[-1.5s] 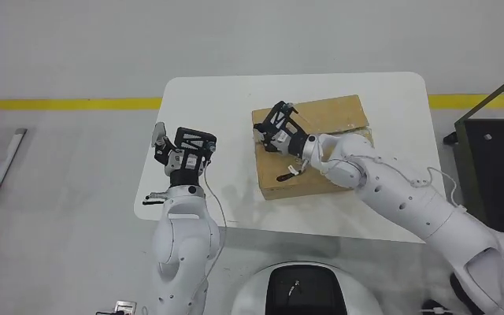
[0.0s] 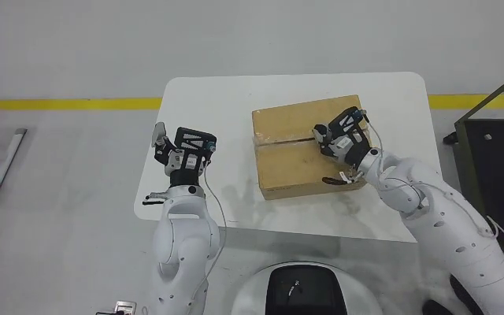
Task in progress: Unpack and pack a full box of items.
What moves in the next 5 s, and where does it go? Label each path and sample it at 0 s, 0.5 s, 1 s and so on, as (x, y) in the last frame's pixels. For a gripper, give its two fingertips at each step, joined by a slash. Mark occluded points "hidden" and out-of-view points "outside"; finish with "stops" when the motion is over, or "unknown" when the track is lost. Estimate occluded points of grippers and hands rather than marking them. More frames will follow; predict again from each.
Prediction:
robot's left gripper: (152, 126)/(211, 139) (152, 126)/(211, 139) (152, 126)/(211, 139) (137, 130)/(199, 139) (137, 130)/(199, 139) (137, 130)/(199, 139) (137, 130)/(199, 139) (137, 130)/(199, 139) (137, 130)/(199, 139) (138, 130)/(199, 139) (173, 130)/(231, 145)
robot's right gripper: (314, 130)/(314, 130) (345, 126)/(345, 125) (357, 106)/(357, 105) (278, 121)/(278, 121) (260, 136)/(260, 135) (289, 139)/(289, 138) (329, 130)/(329, 129) (323, 109)/(323, 109) (321, 123)/(321, 123) (375, 112)/(376, 112) (470, 78)/(470, 78)

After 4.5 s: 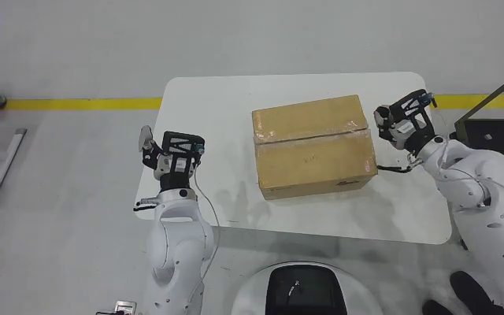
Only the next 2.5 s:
robot's left gripper: (138, 130)/(199, 139) (173, 130)/(231, 145) stops
robot's right gripper: (375, 112)/(376, 112) (470, 78)/(470, 78) (454, 116)/(455, 116) (422, 132)/(493, 113) (419, 135)/(500, 114) (419, 135)/(500, 114)

